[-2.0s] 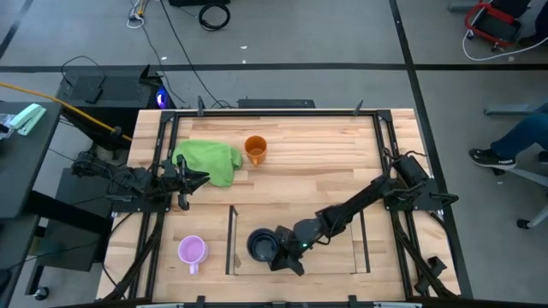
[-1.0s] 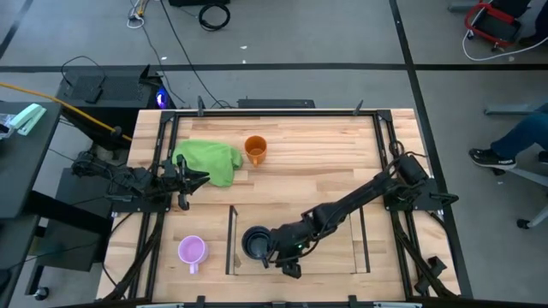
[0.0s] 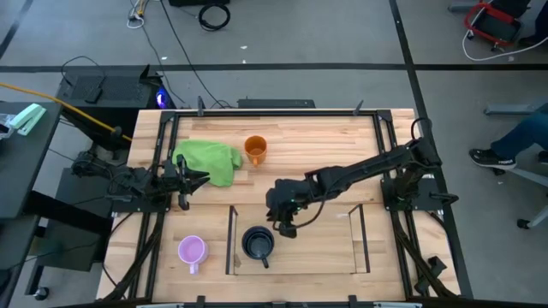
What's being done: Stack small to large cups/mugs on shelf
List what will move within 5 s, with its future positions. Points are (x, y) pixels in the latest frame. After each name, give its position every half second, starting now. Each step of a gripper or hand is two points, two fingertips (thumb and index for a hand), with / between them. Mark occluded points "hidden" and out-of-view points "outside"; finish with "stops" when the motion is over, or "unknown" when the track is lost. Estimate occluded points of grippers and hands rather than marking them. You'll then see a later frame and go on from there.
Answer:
robot's left gripper: (209, 174)/(210, 178) (208, 184)/(207, 188) (205, 189)/(204, 192) (244, 208)/(244, 211) (251, 228)/(251, 230) (249, 233)/(249, 235) (249, 225)/(249, 227) (249, 225)/(249, 226) (243, 229)/(243, 230) (244, 233)/(244, 235) (250, 229)/(250, 230)
robot's right gripper: (268, 222)/(268, 218) (271, 234)/(270, 229) (272, 233)/(271, 228) (286, 241)/(285, 236) (286, 243)/(285, 238) (279, 241)/(279, 236) (280, 243)/(279, 239) (278, 244)/(277, 240) stops

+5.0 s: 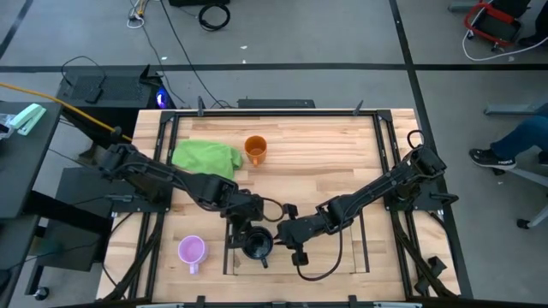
dark blue mug: (257, 244) (258, 249) (254, 252) (246, 249) stops
robot's right gripper: (275, 244)/(275, 240) (276, 244)/(276, 240) (281, 255)/(280, 251) (270, 253)/(269, 248) (267, 255)/(265, 250) (265, 252)/(263, 245) (264, 254)/(262, 246) (262, 255)/(260, 247) (260, 252)/(258, 245) stops

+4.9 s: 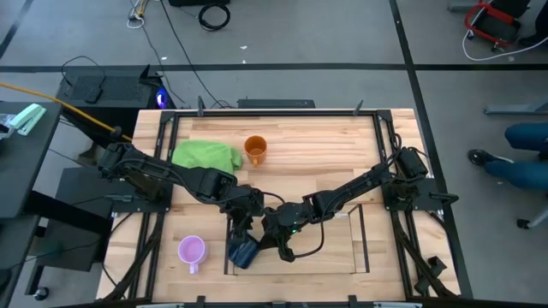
dark blue mug: (244, 252) (244, 255) (246, 256) (249, 253) (252, 249) (255, 244) (258, 239) (265, 236) (269, 234) stops
human hand: outside outside outside outside outside outside (538, 171)/(534, 180) outside (534, 167)/(535, 171) (538, 151)/(537, 156) (537, 148)/(534, 153)
robot's right gripper: (259, 250)/(258, 248) (259, 249)/(258, 248) (260, 247)/(260, 246) (262, 245)/(261, 245) (265, 241)/(264, 241) (266, 240)/(266, 240) (271, 236)/(271, 236) (277, 235)/(277, 235) (281, 235)/(281, 235) (285, 240)/(285, 239) (286, 244)/(285, 241)

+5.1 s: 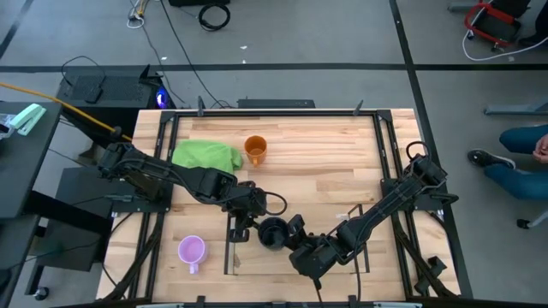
dark blue mug: (273, 233) (271, 231) (271, 231) (271, 231) (270, 232) (268, 239) (269, 245) (269, 245) (268, 247) stops
human hand: (537, 148)/(533, 153) (538, 145)/(534, 150) (539, 139)/(537, 143) (540, 133)/(539, 137) outside outside (539, 148)/(537, 153) (533, 151)/(531, 157) outside outside outside
robot's left gripper: (256, 218)/(256, 224) (260, 213)/(259, 219) (261, 196)/(261, 202) (263, 205)/(262, 210) (263, 212)/(262, 217) (259, 223)/(259, 228) (258, 228)/(258, 232) (259, 224)/(259, 228) (262, 224)/(261, 229) (259, 230)/(259, 234) (259, 231)/(258, 235)
robot's right gripper: (286, 245)/(284, 241) (283, 244)/(281, 239) (289, 242)/(288, 237) (288, 249)/(288, 248) (284, 239)/(284, 239) (284, 235)/(284, 234) (279, 219)/(279, 219) (288, 220)/(288, 219) (292, 254)/(292, 254) (285, 248)/(285, 248) (282, 242)/(282, 242)

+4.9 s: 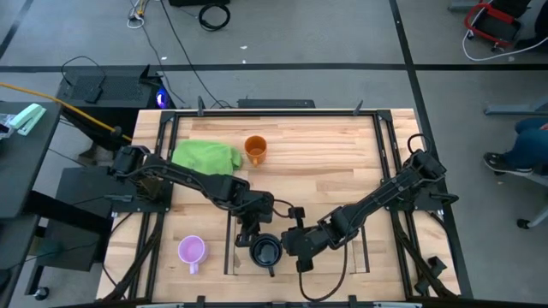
dark blue mug: (265, 251) (265, 251) (265, 251) (264, 250) (262, 249) (259, 247) (257, 245) stops
robot's left gripper: (259, 231)/(258, 236) (259, 223)/(258, 227) (257, 209)/(256, 213) (255, 204)/(254, 208) (255, 204)/(254, 208) (255, 204)/(254, 208) (248, 204)/(248, 208) (242, 208)/(241, 211) (242, 207)/(241, 211) (234, 205)/(234, 209) (232, 178)/(232, 182)
robot's right gripper: (282, 242)/(282, 242) (291, 252)/(291, 251) (286, 267)/(286, 266) (279, 267)/(279, 267) (272, 268)/(272, 268) (266, 260)/(266, 260) (270, 262)/(270, 261) (258, 232)/(258, 232) (264, 226)/(263, 221) (263, 223)/(263, 216) (262, 219)/(261, 211)

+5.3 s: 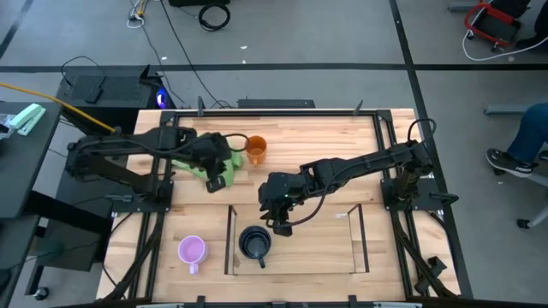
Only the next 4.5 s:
robot's left gripper: (225, 167)/(226, 170) (220, 173)/(221, 175) (221, 178)/(221, 181) (222, 178)/(223, 180) stops
robot's right gripper: (262, 220)/(261, 212) (263, 223)/(263, 216) (262, 229)/(262, 222) (263, 233)/(263, 226) (260, 231)/(261, 224) (258, 230)/(259, 226) (258, 226)/(259, 222) (258, 223)/(259, 221) (264, 225)/(265, 223) (264, 226)/(266, 223)

